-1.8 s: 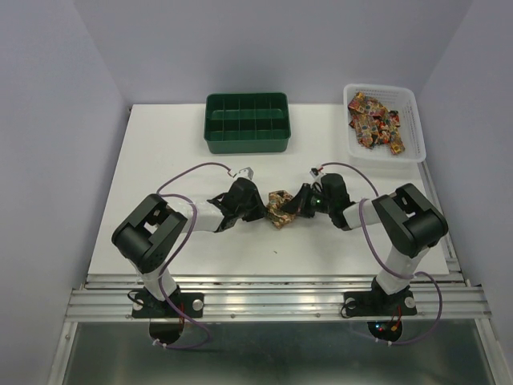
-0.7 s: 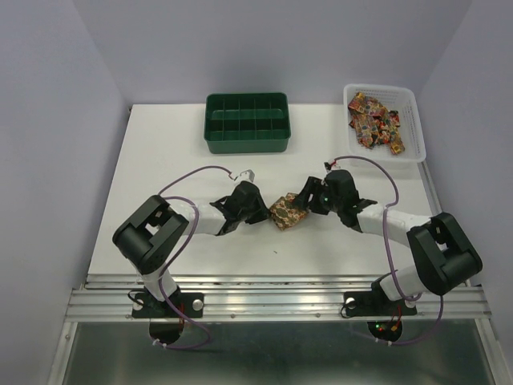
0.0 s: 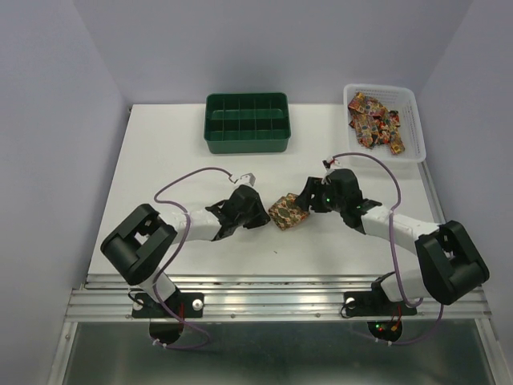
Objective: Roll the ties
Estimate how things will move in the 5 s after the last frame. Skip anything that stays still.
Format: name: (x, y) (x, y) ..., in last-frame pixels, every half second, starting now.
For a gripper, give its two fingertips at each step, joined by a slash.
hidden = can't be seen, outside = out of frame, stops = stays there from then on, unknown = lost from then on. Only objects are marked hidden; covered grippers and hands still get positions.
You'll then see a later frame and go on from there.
robot's left gripper: (266, 219)/(269, 218) (271, 227)/(274, 227) (279, 225)/(282, 225) (282, 223)/(284, 223) (277, 223)/(280, 223) (259, 210)/(266, 208) (271, 212)/(272, 212) (275, 212)/(275, 212) (283, 214)/(283, 214) stops
robot's right gripper: (293, 202)/(306, 202) (290, 205)/(303, 205) (288, 209)/(299, 209) (288, 208)/(301, 209) (294, 200)/(314, 206) (290, 209)/(307, 218) (285, 206)/(301, 216) (280, 203)/(295, 212) (279, 198)/(291, 209) (279, 199)/(288, 207) (282, 204)/(286, 208)

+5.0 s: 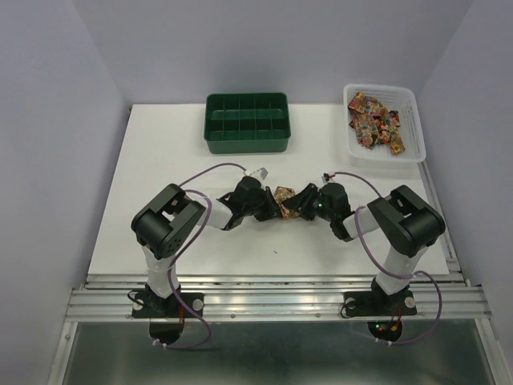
rolled patterned tie: (287, 203) (292, 199) (291, 142) (283, 110) (279, 108) (278, 112) (280, 113) (280, 137) (290, 198) (288, 207) (284, 199)
robot's left gripper: (285, 214)/(285, 214) (280, 210)/(283, 209) (245, 190)/(256, 187) (219, 156)/(231, 149) (218, 149)/(230, 141) (216, 152)/(228, 145) (215, 153)/(227, 145) (219, 162)/(231, 157) (221, 175)/(234, 176) (257, 182)/(267, 190) (268, 192)/(273, 198)
robot's right gripper: (282, 204)/(286, 208) (288, 200)/(292, 203) (291, 152)/(298, 152) (278, 116)/(284, 110) (281, 118)/(286, 112) (280, 121)/(284, 113) (283, 120)/(288, 114) (282, 143)/(283, 135) (297, 207)/(292, 199) (295, 215)/(290, 206) (289, 202)/(286, 193)

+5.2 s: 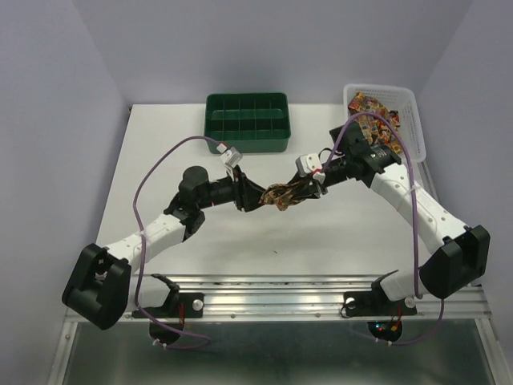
rolled patterned tie: (283, 195) (276, 156) (282, 114) hidden hidden hidden hidden hidden hidden hidden hidden
robot's left gripper: (269, 192)/(274, 197) (256, 176)/(263, 176) (225, 166)/(230, 163) (219, 165)/(225, 163) (216, 163)/(222, 160) stops
robot's right gripper: (287, 198)/(284, 188) (280, 160)/(284, 152) (284, 113)/(292, 112) (279, 111)/(287, 112) (278, 126)/(285, 125) (278, 128)/(285, 128) (277, 129)/(288, 129) (272, 124)/(289, 124) (272, 123)/(290, 123) (275, 114)/(291, 114) (281, 120)/(287, 120)

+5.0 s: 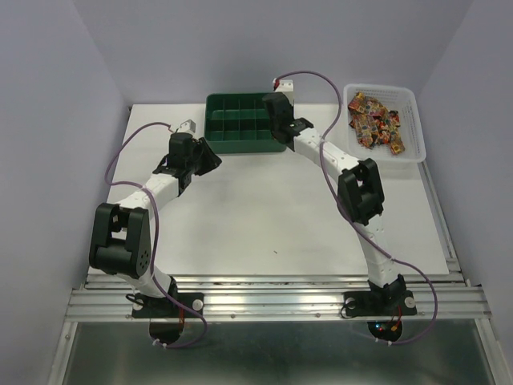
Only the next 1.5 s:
robot's right gripper: (281, 120)/(287, 120) (281, 133)/(285, 133) (278, 134)/(284, 133) (269, 128)/(290, 124)

